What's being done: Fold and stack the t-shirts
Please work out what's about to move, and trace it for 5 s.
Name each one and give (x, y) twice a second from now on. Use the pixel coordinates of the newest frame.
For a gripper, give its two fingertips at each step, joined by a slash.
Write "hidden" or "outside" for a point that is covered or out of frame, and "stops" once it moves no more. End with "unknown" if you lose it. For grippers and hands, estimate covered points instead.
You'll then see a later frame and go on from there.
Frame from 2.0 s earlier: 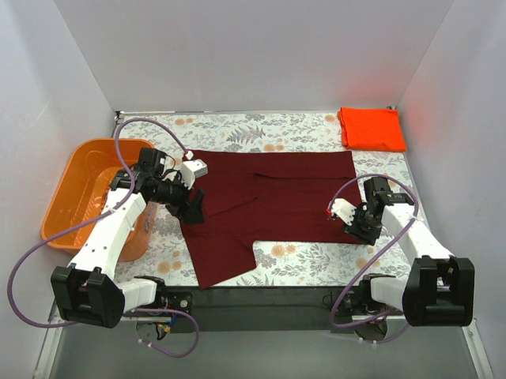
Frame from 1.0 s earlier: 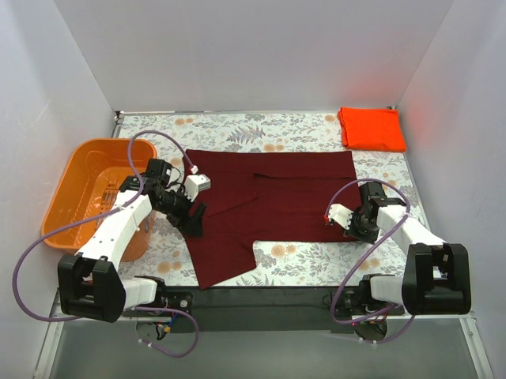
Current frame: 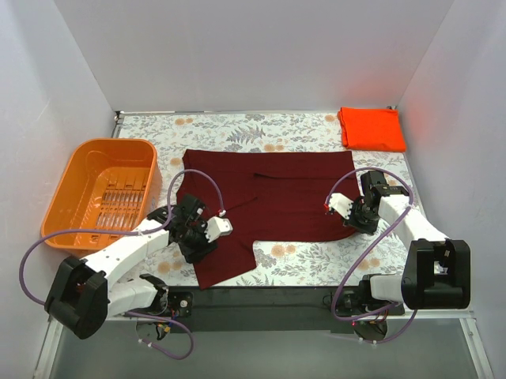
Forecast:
dark red t-shirt: (263, 205) (263, 206) (263, 208) (268, 201) (272, 192) stops
robot's left gripper: (196, 249)/(200, 260) (199, 252)/(199, 254) (196, 248)/(197, 250) (193, 220)/(194, 222) (199, 191)/(200, 193) (202, 183)/(203, 184) (202, 182)/(203, 184) (201, 182)/(202, 183) (196, 168)/(201, 174) (189, 198)/(196, 203) (188, 215)/(195, 218)
robot's right gripper: (361, 231)/(361, 231) (361, 235)/(361, 235) (370, 239)/(370, 239) (371, 223)/(371, 223) (368, 200)/(368, 200) (365, 195)/(365, 195) (364, 192)/(364, 192) (363, 190)/(363, 190) (363, 190)/(365, 183) (358, 199)/(360, 196) (356, 211)/(359, 208)

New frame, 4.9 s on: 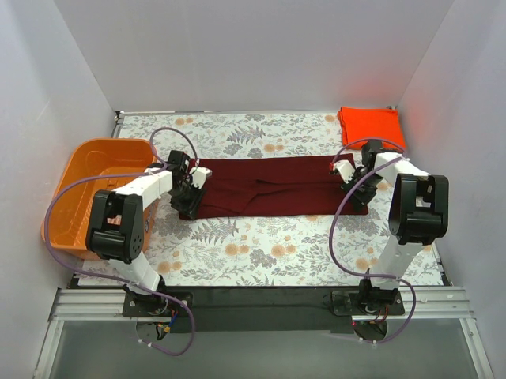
robot's left gripper: (188, 214)/(195, 218) (188, 220)/(195, 223) (196, 192)/(205, 194) (192, 202)/(201, 202) (193, 203)/(203, 202) (193, 203)/(203, 202) (192, 207)/(203, 206) (192, 208)/(202, 207) (191, 205)/(200, 204) (197, 196)/(199, 195) (202, 172)/(203, 172)
robot's right gripper: (356, 210)/(358, 208) (359, 213)/(362, 209) (298, 182)/(303, 178) (247, 209)/(253, 208) (242, 219)/(248, 219) (237, 215)/(244, 216) (240, 216)/(240, 216) (241, 216)/(241, 216) (240, 216)/(240, 216) (240, 215)/(240, 215) (240, 195)/(240, 195)

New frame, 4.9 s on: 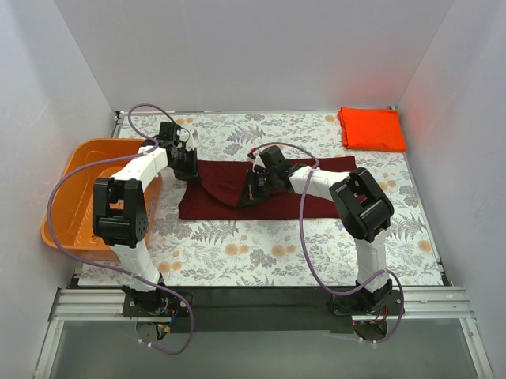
robot's left gripper: (200, 181)/(201, 181) (206, 166)/(207, 166) (203, 177)/(205, 177) (198, 180)/(201, 180) (197, 175)/(203, 175) (229, 191)/(235, 192) (224, 185)/(229, 186) (228, 158)/(234, 159) (220, 172)/(230, 174) (204, 173)/(212, 173) (208, 173)/(215, 172)
robot's right gripper: (238, 204)/(238, 204) (246, 191)/(246, 191) (247, 197)/(247, 197) (243, 206)/(247, 207) (264, 188)/(267, 187) (316, 170)/(319, 168) (327, 182)/(328, 181) (315, 211)/(316, 210) (284, 170)/(285, 169) (242, 176)/(245, 173) (242, 182)/(245, 177)

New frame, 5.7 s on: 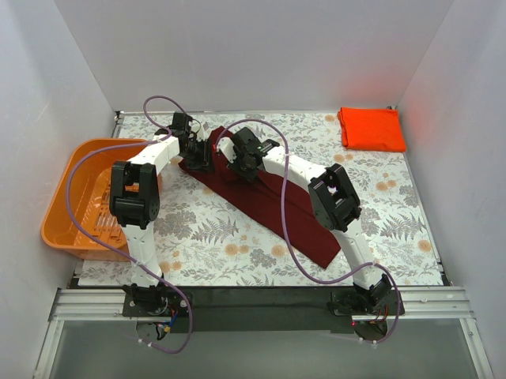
dark red t-shirt: (270, 196) (270, 196) (270, 196) (270, 196) (270, 196) (272, 182) (267, 187) (259, 199) (259, 198) (260, 186) (260, 181)
robot's left gripper: (207, 172)/(215, 171) (207, 172)/(214, 171) (208, 172)/(215, 171) (211, 161)/(217, 160) (210, 175)/(214, 175) (225, 140)/(231, 141) (218, 116)/(229, 118) (225, 164)/(234, 165) (228, 175)/(234, 175) (232, 159)/(236, 159) (230, 151)/(241, 152)
robot's right gripper: (245, 177)/(247, 175) (252, 174)/(252, 174) (248, 182)/(249, 181) (256, 169)/(256, 169) (299, 167)/(300, 167) (324, 207)/(324, 207) (309, 230)/(309, 230) (274, 249)/(274, 249) (275, 170)/(275, 170) (284, 164)/(284, 164) (282, 158)/(286, 156)

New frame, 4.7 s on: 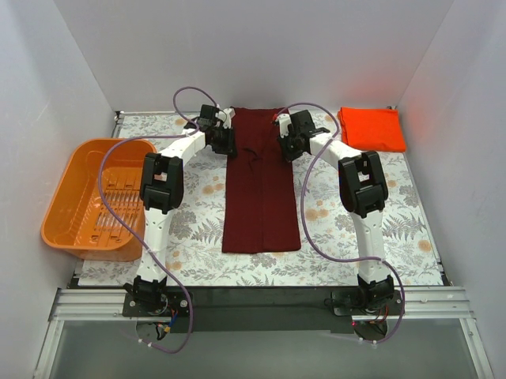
dark red t-shirt: (260, 182) (260, 181) (260, 181) (260, 181) (260, 181) (260, 181) (260, 185) (261, 191) (261, 181) (260, 173) (260, 170)
robot's left gripper: (232, 154)/(236, 154) (224, 141)/(242, 143) (212, 116)/(232, 136) (233, 229)/(237, 255) (235, 242)/(235, 256) (237, 243)/(237, 254) (240, 244)/(240, 247) (238, 253)/(238, 256) (236, 199)/(236, 202) (237, 170)/(237, 173) (236, 163)/(237, 168)
robot's right gripper: (284, 159)/(284, 159) (280, 147)/(291, 139) (285, 139)/(298, 109) (292, 254)/(288, 233) (291, 255)/(289, 243) (286, 245)/(285, 241) (286, 244)/(286, 244) (288, 255)/(288, 255) (287, 208)/(287, 208) (283, 177)/(283, 177) (284, 173)/(284, 166)

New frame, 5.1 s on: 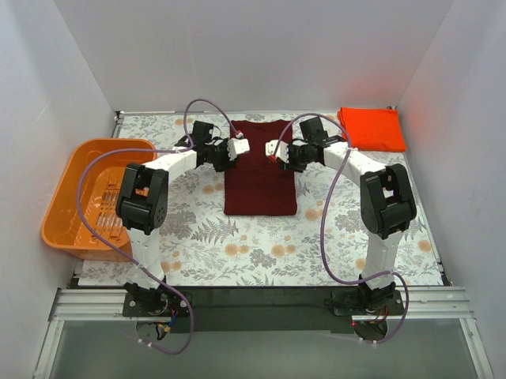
dark red t-shirt: (260, 170) (260, 170) (260, 170) (260, 171) (260, 171) (260, 167) (260, 160) (260, 153) (261, 179) (263, 217) (265, 218)
robot's left gripper: (234, 159)/(236, 166) (236, 161)/(242, 167) (243, 211)/(249, 209) (233, 209)/(239, 207) (227, 195)/(232, 204) (235, 205)/(237, 217) (235, 212)/(235, 214) (239, 173)/(239, 175) (238, 213)/(238, 216) (236, 226)/(236, 229) (237, 187)/(237, 189)
robot's right gripper: (285, 169)/(284, 161) (281, 155)/(284, 149) (277, 210)/(278, 209) (290, 208)/(292, 207) (292, 205)/(295, 192) (287, 219)/(287, 207) (287, 210)/(287, 210) (288, 168)/(288, 168) (294, 214)/(294, 214) (295, 233)/(295, 233) (295, 199)/(295, 199)

